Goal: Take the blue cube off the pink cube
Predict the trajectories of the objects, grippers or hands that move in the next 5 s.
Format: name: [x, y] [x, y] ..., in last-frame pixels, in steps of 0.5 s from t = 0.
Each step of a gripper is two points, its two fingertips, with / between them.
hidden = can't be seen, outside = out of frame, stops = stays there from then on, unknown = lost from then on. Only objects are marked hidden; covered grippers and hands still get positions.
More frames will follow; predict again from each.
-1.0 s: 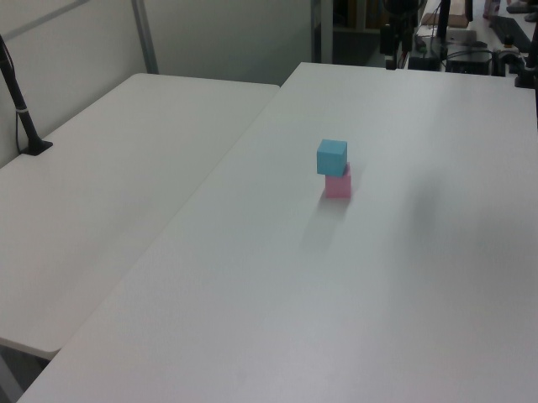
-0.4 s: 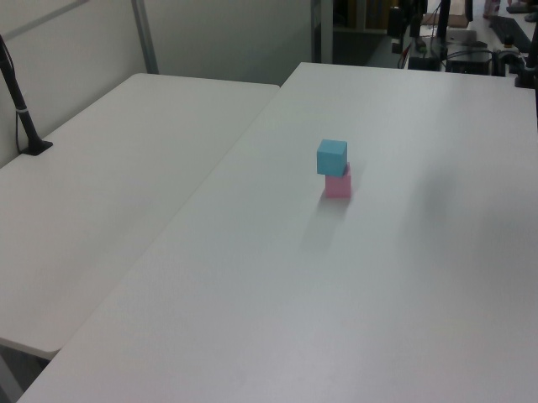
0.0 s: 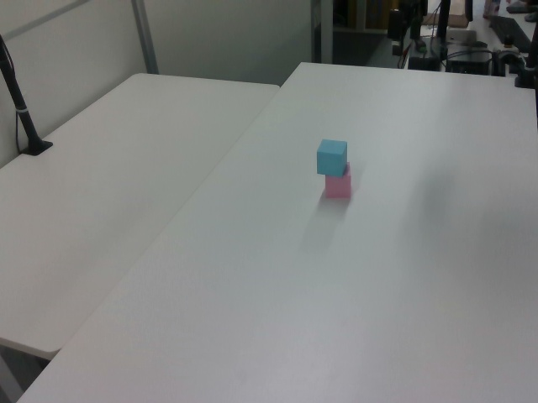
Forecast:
blue cube: [332, 158] [332, 158] [332, 158] [332, 158] [332, 155] [331, 151] [361, 113] [375, 116] [369, 125] [364, 129] [364, 129]
gripper: [414, 39]/[398, 54] [402, 50]/[388, 66] [361, 93]/[349, 113] [344, 125]/[333, 145] [338, 142]/[328, 163] [336, 152]/[329, 165] [362, 103]/[358, 115] [387, 106]/[384, 118] [371, 121]/[367, 132] [365, 120]/[358, 139] [384, 68]/[372, 84]

